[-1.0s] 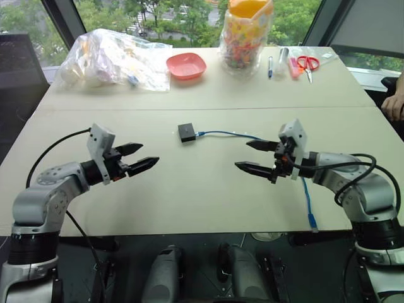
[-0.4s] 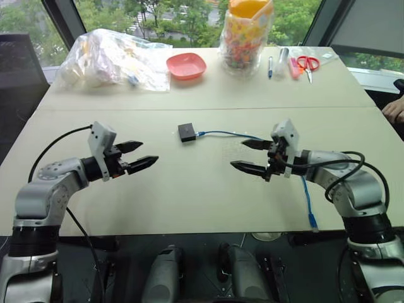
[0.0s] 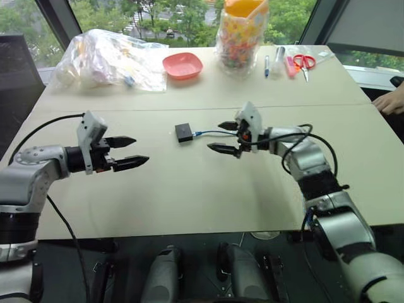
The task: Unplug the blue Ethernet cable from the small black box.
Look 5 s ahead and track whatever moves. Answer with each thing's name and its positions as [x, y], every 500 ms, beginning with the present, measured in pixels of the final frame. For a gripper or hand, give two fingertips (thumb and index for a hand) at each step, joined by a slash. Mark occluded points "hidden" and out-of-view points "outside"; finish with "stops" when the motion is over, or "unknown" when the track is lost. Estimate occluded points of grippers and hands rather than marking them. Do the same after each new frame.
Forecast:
small black box: [184, 133] [180, 133] [184, 118] [180, 95] [177, 91] [175, 92] [177, 93] [180, 94] [180, 94] [174, 94] [145, 90]
blue Ethernet cable: [273, 150] [269, 151] [266, 148] [263, 142] [262, 140] [261, 141] [267, 140] [273, 138] [280, 132] [275, 136] [324, 121]
left gripper: [137, 140]/[150, 158] [124, 155]/[143, 171] [121, 128]/[141, 135] [165, 88]/[176, 93] [177, 90]/[183, 95] [175, 90]/[179, 94] [178, 88]/[182, 91] [182, 87]/[186, 89] [181, 87]/[185, 88] [175, 87]/[179, 89] [147, 85]/[150, 88]
right gripper: [217, 126]/[206, 145] [195, 134]/[190, 144] [197, 124]/[195, 128] [194, 102]/[193, 105] [193, 97]/[191, 100] [198, 99]/[194, 118] [198, 99]/[194, 108] [198, 99]/[194, 98] [197, 99]/[194, 96] [196, 98]/[193, 97] [247, 89]/[244, 88]
human hand: [372, 103]/[377, 111] [360, 95]/[364, 103] [359, 91]/[363, 101] [359, 92]/[363, 102] [365, 100]/[370, 109] [369, 102]/[374, 113] [368, 102]/[373, 113] [368, 102]/[373, 112] [368, 102]/[373, 113] [366, 101]/[371, 112] [369, 102]/[375, 113]

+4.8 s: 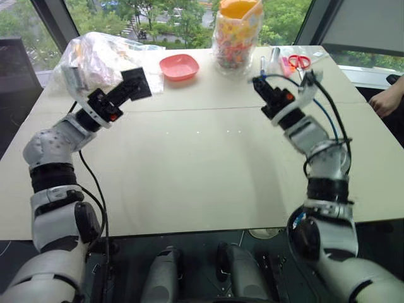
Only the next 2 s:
small black box: [136, 84] [157, 100] [178, 105] [196, 113] [203, 120]
blue Ethernet cable: [332, 125] [312, 116] [299, 120] [295, 125] [295, 125]
left gripper: [138, 78]/[141, 80] [160, 96]/[164, 100] [181, 103]/[184, 108] [200, 109]/[203, 114] [203, 112]/[213, 120]
right gripper: [256, 80]/[252, 78] [234, 102]/[231, 103] [234, 119]/[223, 123] [241, 125]/[223, 131] [244, 127]/[224, 133]

